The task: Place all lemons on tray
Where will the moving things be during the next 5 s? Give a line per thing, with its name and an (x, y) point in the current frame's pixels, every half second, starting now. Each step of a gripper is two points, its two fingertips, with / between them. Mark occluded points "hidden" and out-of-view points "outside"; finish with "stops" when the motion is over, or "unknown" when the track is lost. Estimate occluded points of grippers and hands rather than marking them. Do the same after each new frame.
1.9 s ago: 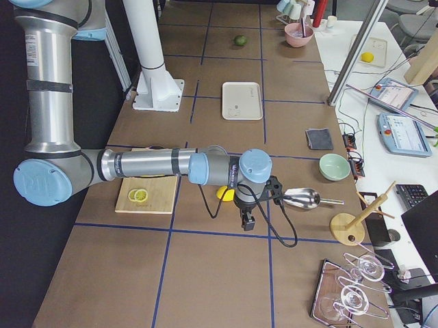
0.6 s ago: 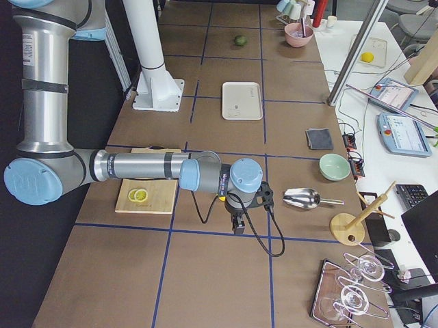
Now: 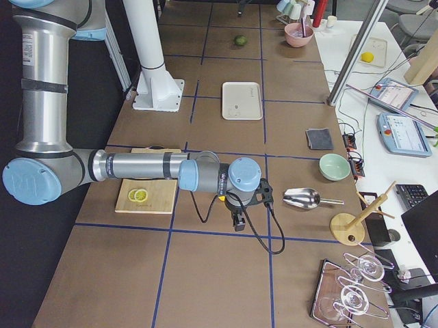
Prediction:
green lime: (240, 40) (240, 40) (240, 40) (240, 40) (241, 42) (240, 57) (238, 82) (238, 85) stops
robot's left gripper: (241, 17)/(239, 22) (241, 29)/(240, 35) (241, 36)/(239, 43) (240, 41)/(239, 47) (241, 41)/(240, 45) (236, 60)/(236, 64) (235, 85)/(237, 90) (238, 88)/(240, 93) (238, 87)/(240, 93) (240, 82)/(242, 90) (244, 61)/(245, 67)

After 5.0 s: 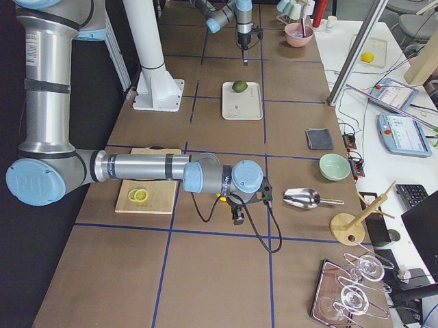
yellow lemon: (227, 193) (227, 193) (227, 193) (227, 193) (227, 193) (227, 193) (228, 192) (238, 163) (243, 140) (242, 125) (241, 109)
robot's left gripper: (244, 61)/(245, 67) (244, 53)/(245, 59) (245, 48)/(244, 55) (245, 46)/(244, 53) (244, 44)/(244, 51) (244, 36)/(243, 43) (246, 25)/(243, 33) (248, 10)/(244, 17) outside/(243, 7) stops
robot's right gripper: (231, 195)/(235, 218) (237, 185)/(238, 206) (237, 183)/(238, 202) (233, 181)/(234, 199) (230, 184)/(232, 202) (228, 185)/(230, 203) (226, 187)/(228, 201) (234, 167)/(236, 179) (245, 121)/(244, 131) (244, 102)/(242, 111) (242, 103)/(240, 112)

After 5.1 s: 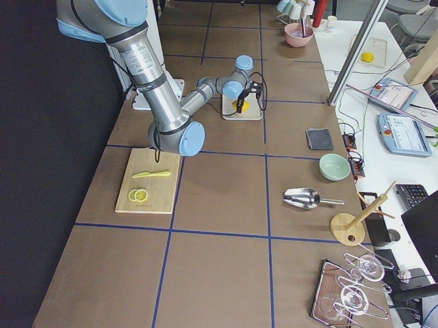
robot's right gripper: (242, 104)/(240, 113) (240, 106)/(239, 115) (241, 103)/(238, 114) (238, 94)/(235, 107) (237, 107)/(234, 122) (238, 149)/(240, 167) (236, 197)/(242, 220) (231, 213)/(237, 238) (233, 213)/(238, 238) (232, 212)/(236, 237) (230, 213)/(234, 238)

